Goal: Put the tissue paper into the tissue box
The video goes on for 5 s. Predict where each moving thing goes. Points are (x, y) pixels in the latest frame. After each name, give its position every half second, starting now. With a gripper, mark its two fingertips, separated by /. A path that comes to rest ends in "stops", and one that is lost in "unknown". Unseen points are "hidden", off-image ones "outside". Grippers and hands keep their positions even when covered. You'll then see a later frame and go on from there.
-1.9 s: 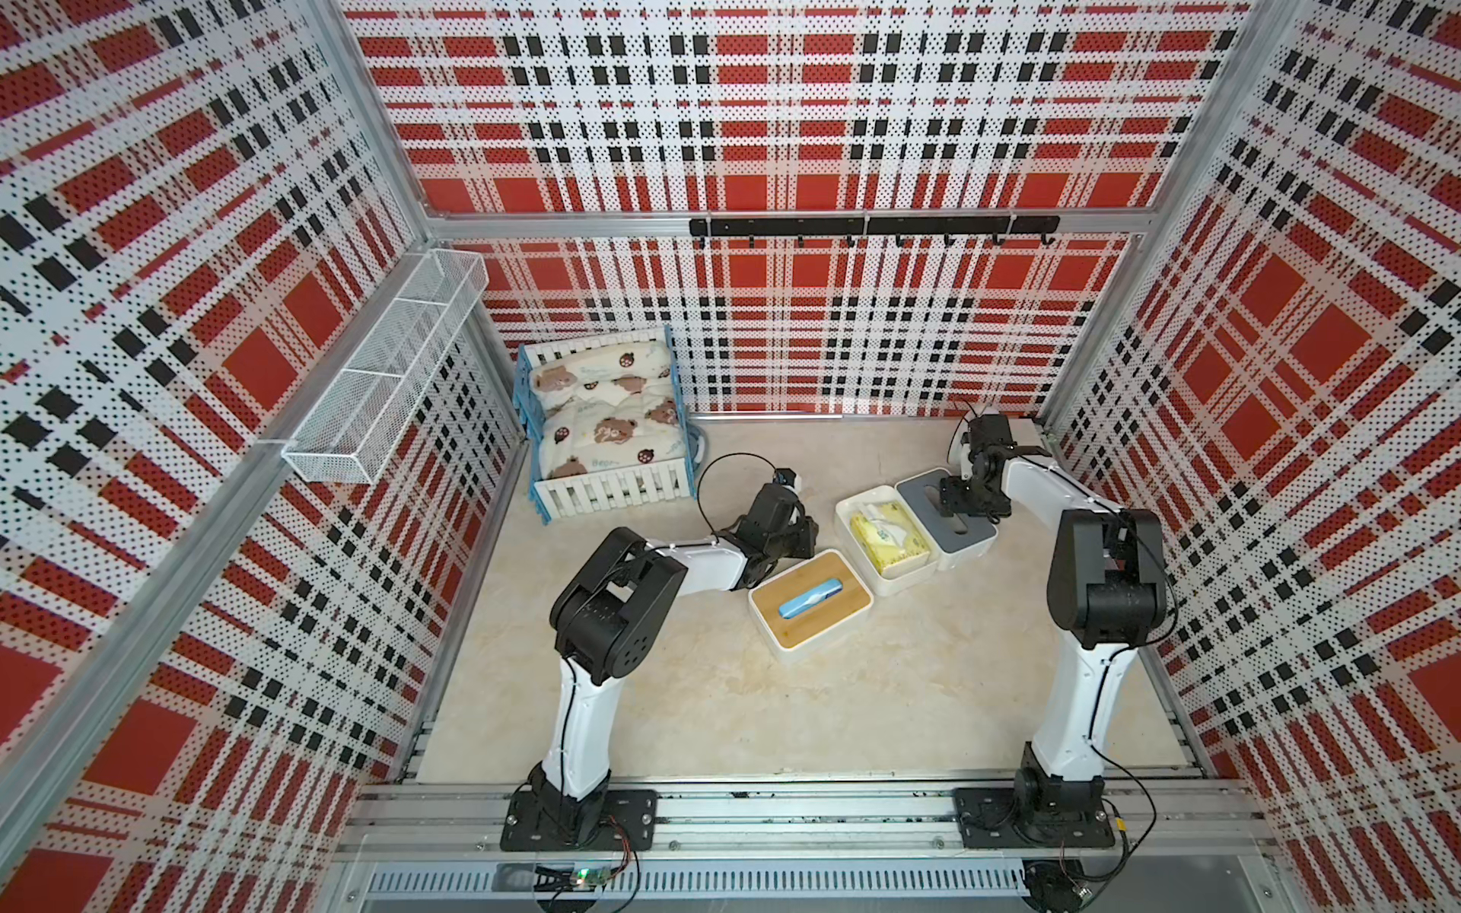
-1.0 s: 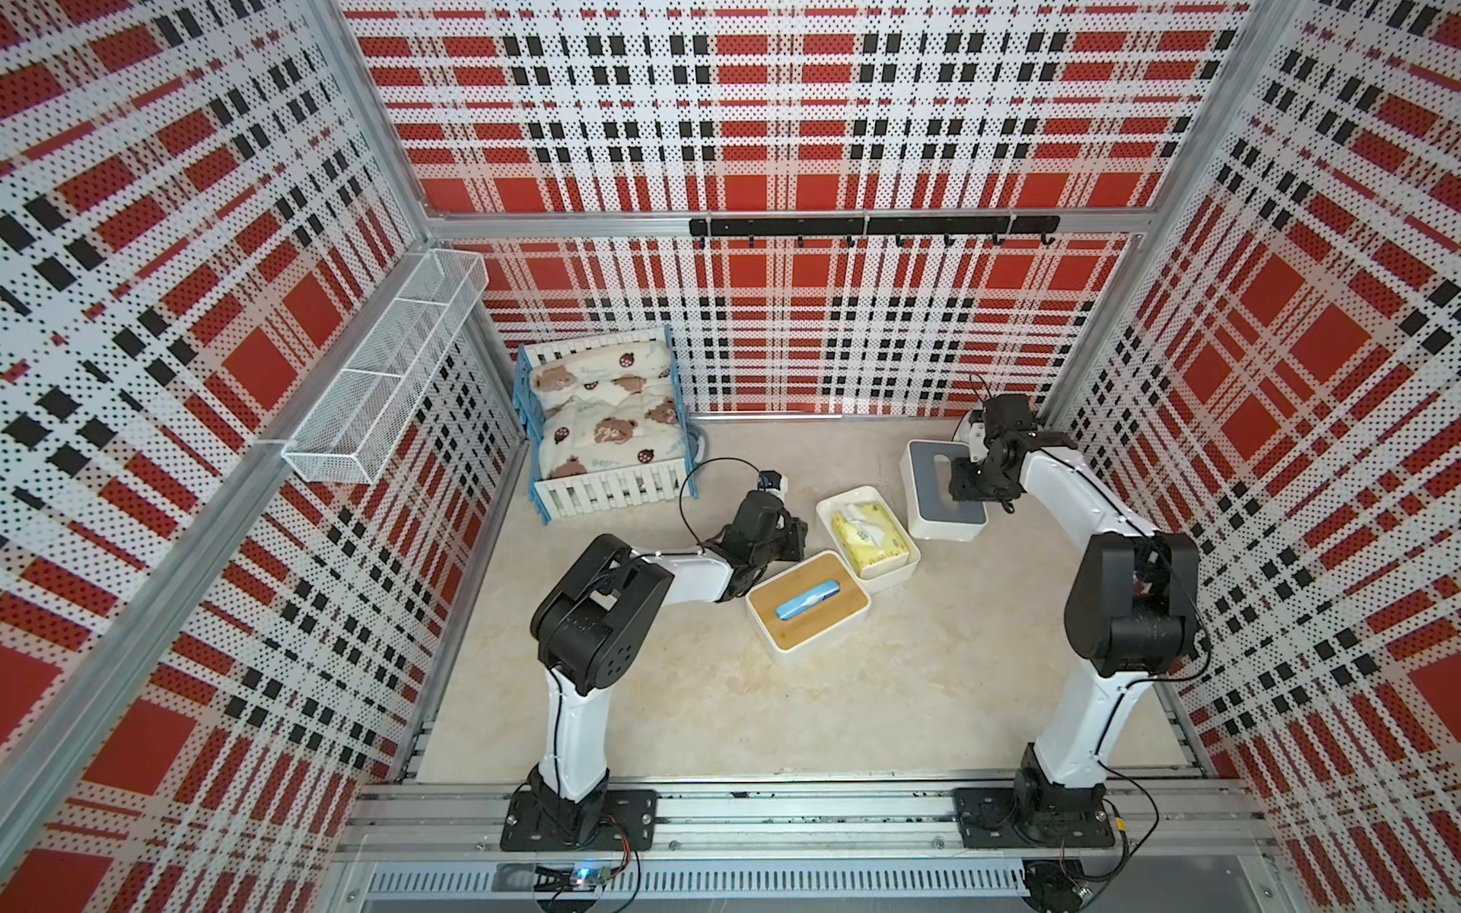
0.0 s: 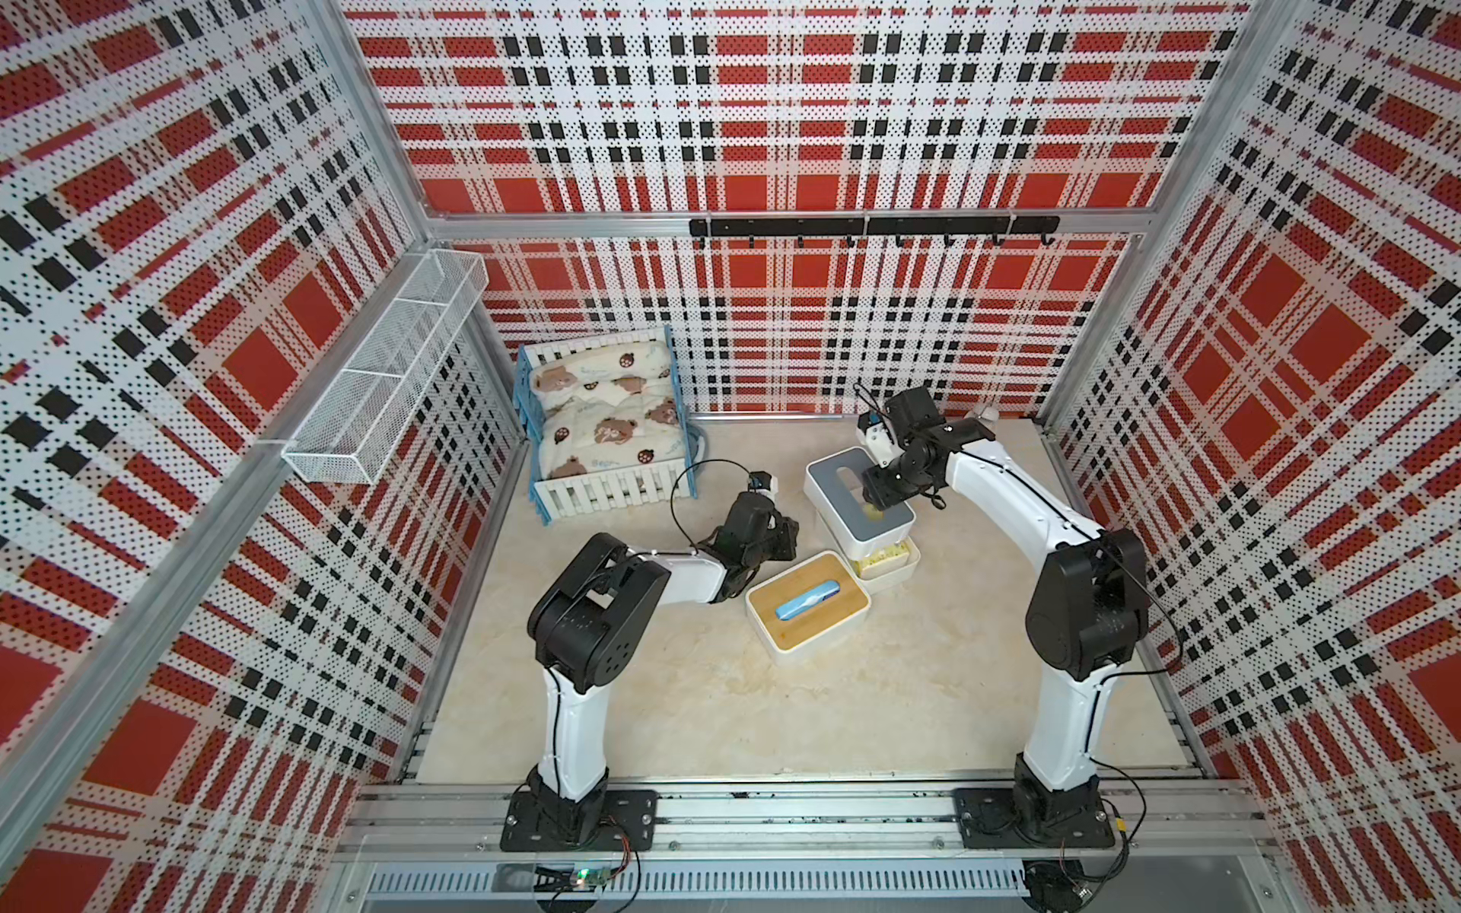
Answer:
tissue box with grey lid: (858, 502) (868, 516) (872, 520) (877, 523) (865, 511) (872, 532) (872, 530) (868, 514) (858, 502) (842, 504) (824, 500)
yellow tissue pack: (872, 539) (870, 530) (872, 530) (872, 527) (868, 523) (872, 534) (872, 534) hidden hidden hidden (824, 502)
white tissue box base: (870, 541) (870, 541) (870, 541) (870, 541) (868, 536) (872, 546) (872, 546) (868, 530) (858, 518) (842, 520) (826, 516)
robot's left gripper: (783, 526)/(798, 526) (783, 526)/(798, 526) (781, 527)/(796, 527) (781, 527)/(796, 527) (781, 527)/(796, 527) (781, 527)/(796, 527) (783, 527)/(797, 527) (787, 515)/(801, 515) (784, 483)/(795, 483) (781, 466)/(792, 465) (769, 473)/(779, 471)
robot's right gripper: (871, 495)/(892, 485) (878, 510)/(901, 500) (883, 514)/(906, 505) (886, 518)/(909, 508) (875, 507)/(897, 497) (880, 527)/(902, 517) (881, 530)/(903, 520) (880, 509)/(903, 500) (868, 493)/(891, 486) (848, 498)/(870, 490) (828, 494)/(849, 484)

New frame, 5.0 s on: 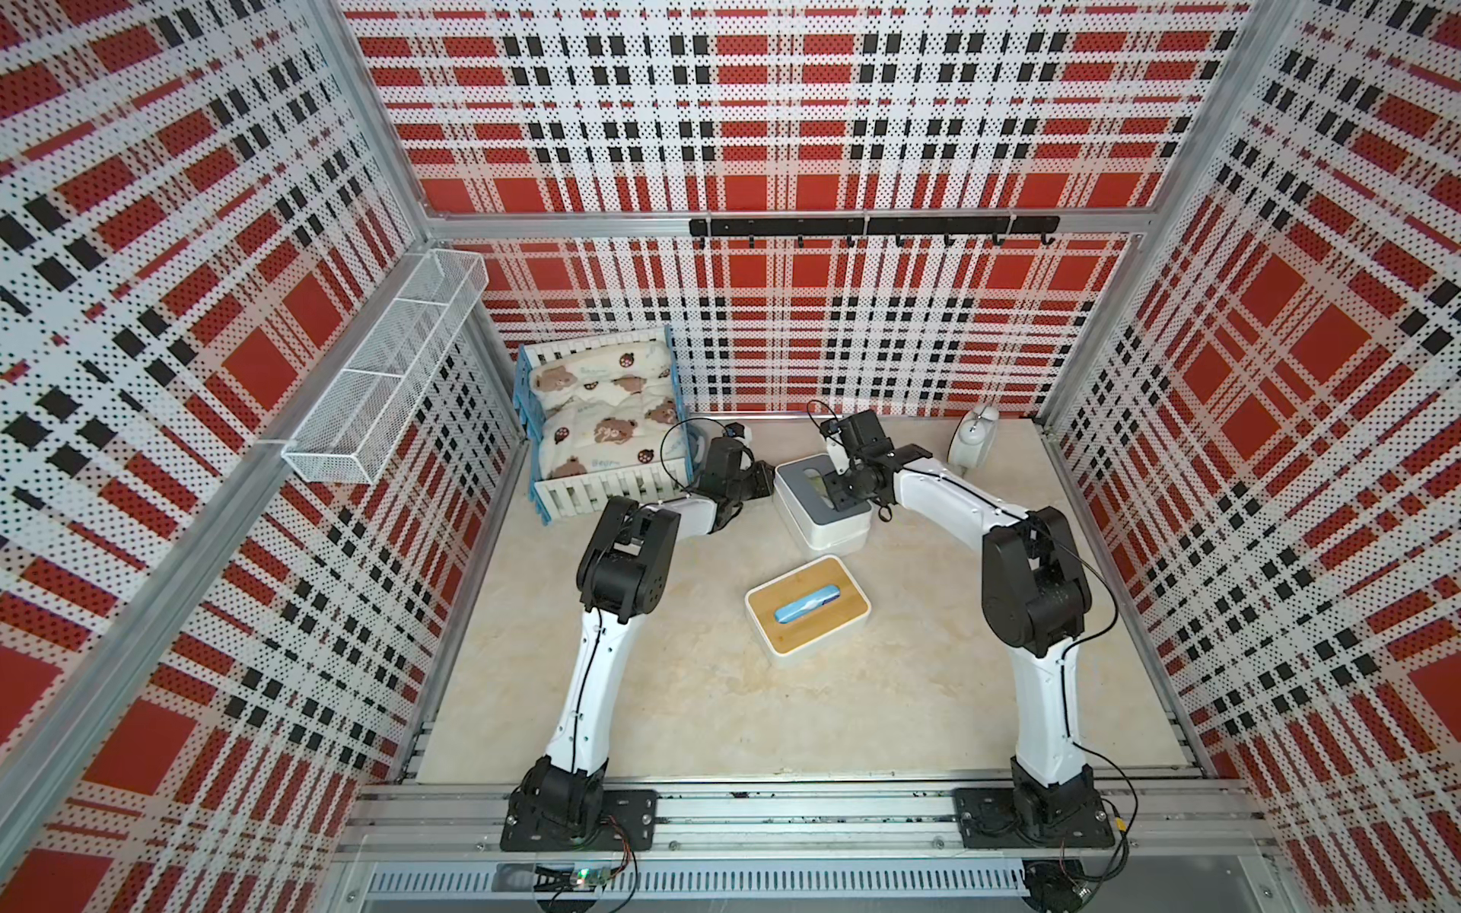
robot's right gripper: (828, 494)/(849, 484) (826, 492)/(847, 481) (825, 487)/(848, 477) (823, 481)/(846, 473) (821, 479)/(844, 471) (820, 479)/(842, 471) (820, 479)/(842, 472) (821, 480)/(842, 471) (819, 483)/(840, 473) (810, 485)/(835, 474) (800, 480)/(820, 472)

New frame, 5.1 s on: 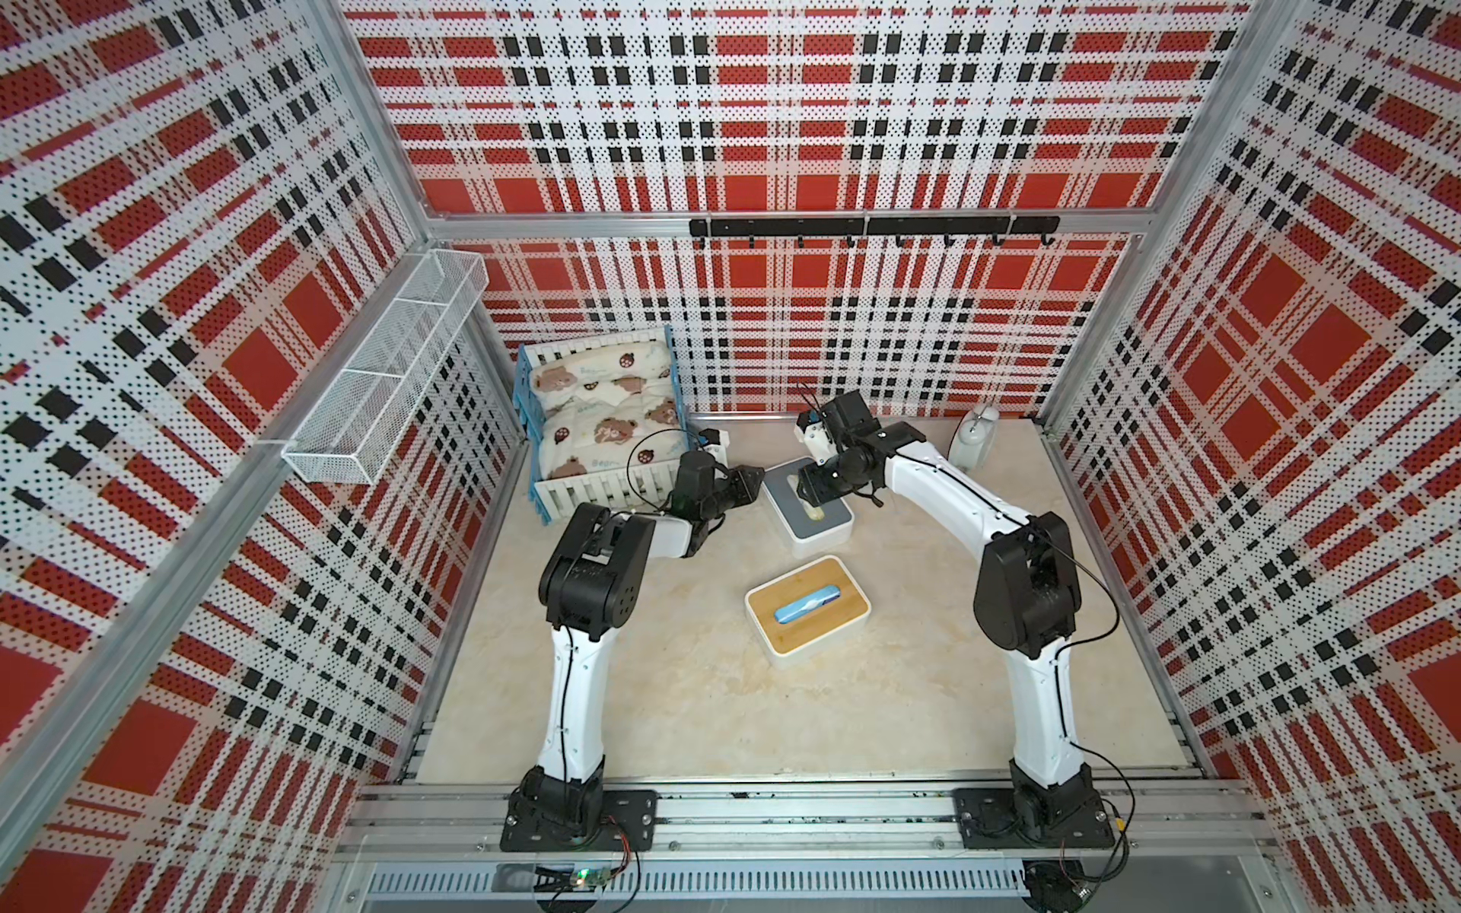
robot's right gripper: (800, 492)/(820, 484) (795, 505)/(814, 499) (799, 502)/(807, 500) (805, 496)/(805, 496) (805, 489)/(806, 489) (805, 488)/(806, 487) (824, 501)/(825, 501) (836, 500)/(843, 499) (809, 475)/(822, 470) (795, 500)/(796, 500) (816, 485)/(817, 485)

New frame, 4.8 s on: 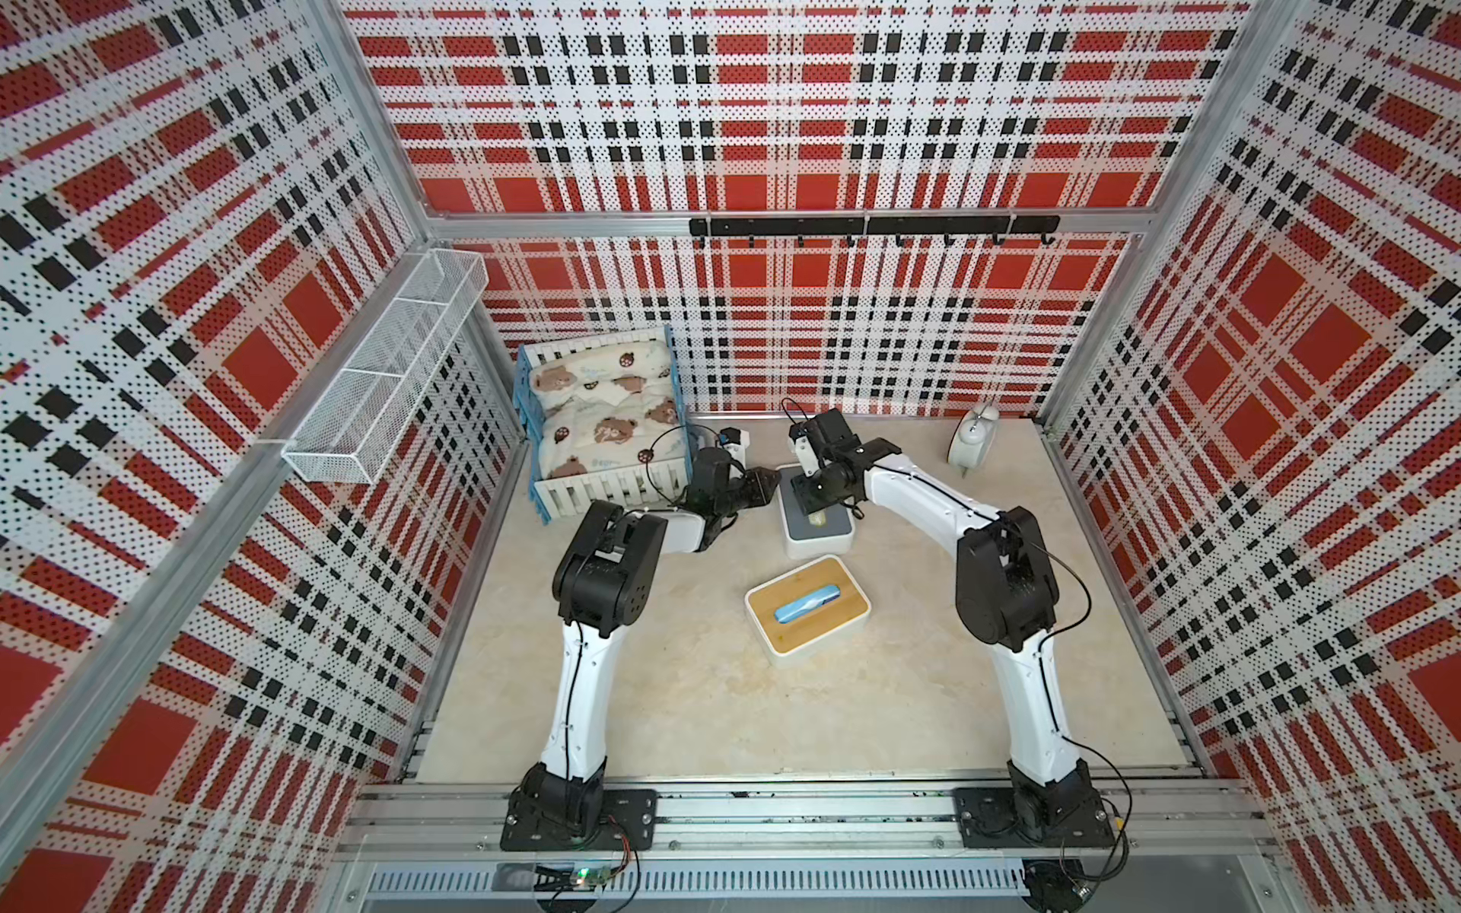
wooden-lid box with blue tissue: (808, 605) (808, 605) (808, 605) (808, 605) (808, 605) (804, 603) (808, 601) (836, 617) (844, 622) stops
robot's left gripper: (774, 477)/(782, 476) (773, 477)/(782, 476) (774, 477)/(782, 476) (760, 480)/(770, 479) (765, 536)/(778, 536) (772, 557)/(783, 558) (784, 564)/(793, 564) (797, 597)/(805, 599) (783, 587)/(791, 588) (817, 525)/(825, 527) (821, 549)/(829, 551)
robot's right gripper: (807, 495)/(808, 495) (824, 480)/(825, 479) (847, 483)/(848, 483) (857, 462)/(869, 459) (857, 600)/(872, 596) (845, 629)/(861, 627) (850, 606)/(869, 603) (829, 556)/(847, 552) (843, 561)/(847, 559) (842, 604)/(843, 603) (850, 619)/(851, 618)

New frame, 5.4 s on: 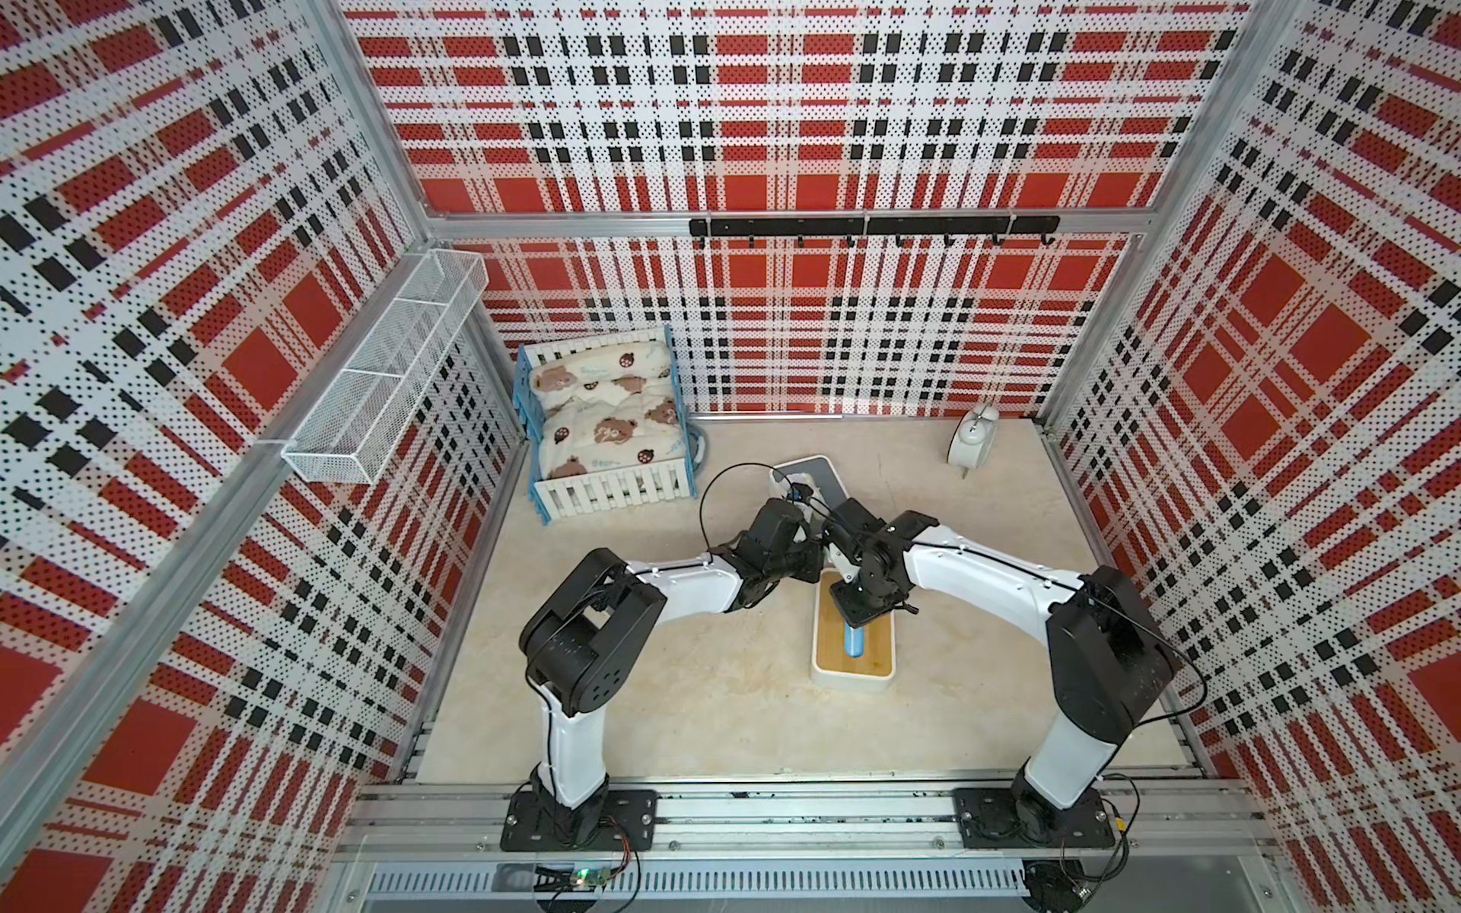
wooden-lid box with blue tissue: (854, 625) (850, 625) (842, 629) (829, 628) (826, 628) (826, 628) (826, 627) (826, 627) (826, 626) (822, 622) (812, 612)
robot's left gripper: (820, 548)/(827, 550) (808, 550)/(815, 552) (796, 548)/(803, 549) (767, 541)/(773, 541) (757, 536)/(762, 536) (752, 534)/(757, 534) (760, 541)/(765, 541) (775, 545)/(781, 546) (789, 548)/(798, 548) (772, 588)/(780, 588) (814, 581)/(822, 581)
robot's right gripper: (850, 617)/(856, 614) (843, 621)/(853, 616) (836, 626)/(841, 622) (813, 622)/(821, 616) (815, 621)/(824, 614) (811, 618)/(824, 608) (805, 608)/(806, 607) (813, 580)/(820, 575) (861, 637)/(868, 634) (888, 610)/(898, 608) (857, 641)/(864, 639)

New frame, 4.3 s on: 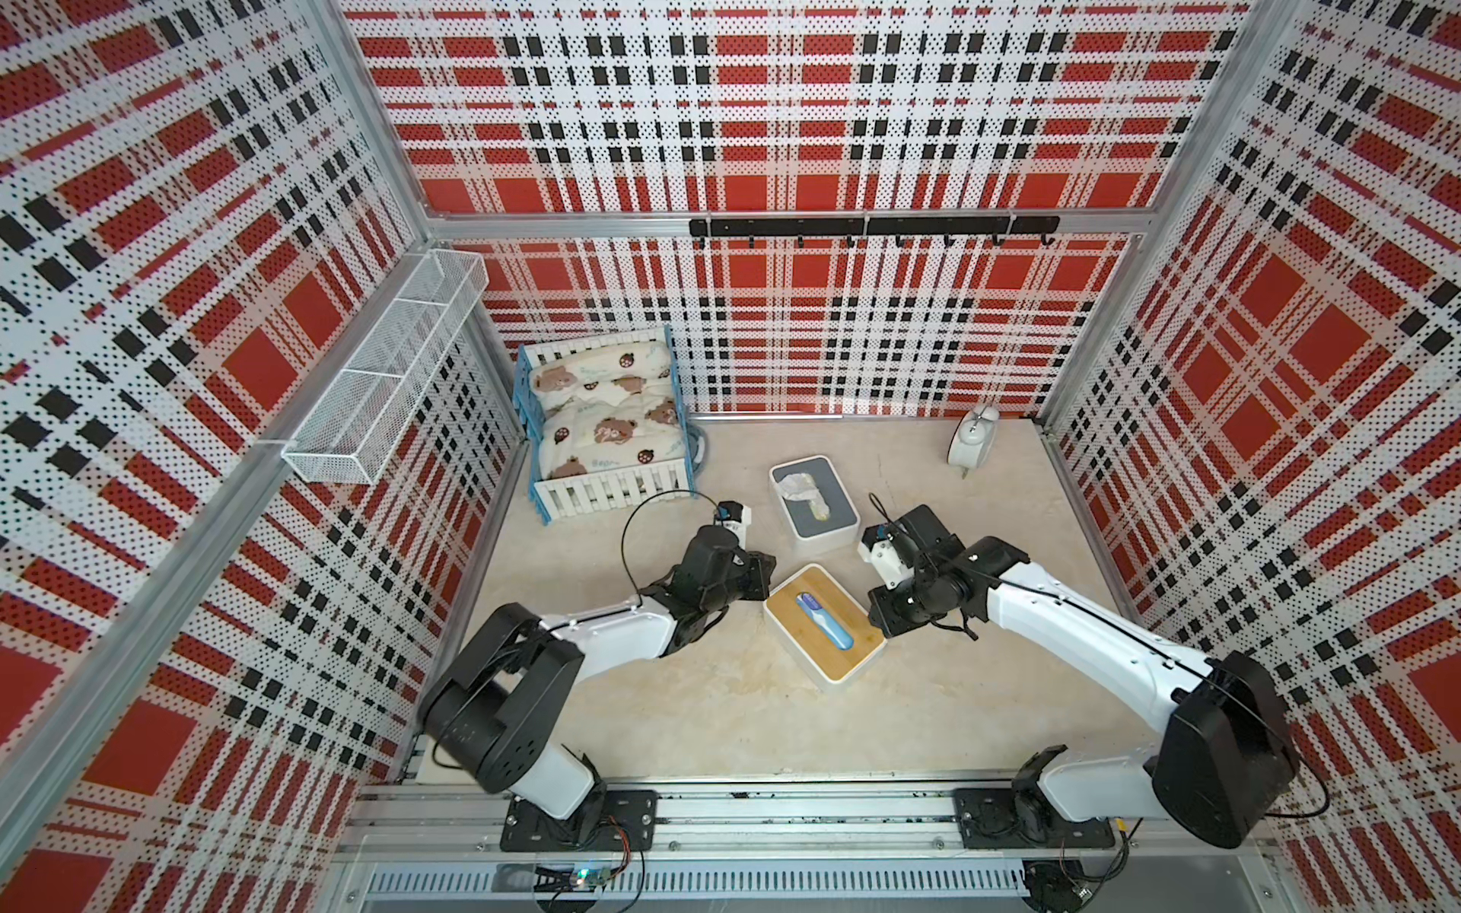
wooden-lid box with blue tissue: (826, 625) (816, 616) (806, 607) (804, 605) (806, 607) (817, 612) stops
robot's left gripper: (767, 562)/(776, 562) (803, 595)/(811, 595) (804, 564)/(811, 564) (740, 537)/(747, 536) (769, 557)/(775, 555) (798, 553)/(805, 553) (657, 510)/(663, 508) (643, 520)/(649, 517) stops
robot's right gripper: (871, 620)/(877, 618) (874, 624)/(883, 622) (843, 660)/(848, 658) (820, 577)/(825, 573) (806, 597)/(814, 588) (813, 617)/(826, 602) (807, 596)/(823, 579) (816, 597)/(830, 582) (814, 624)/(829, 603) (814, 628)/(830, 607) (822, 623)/(825, 620)

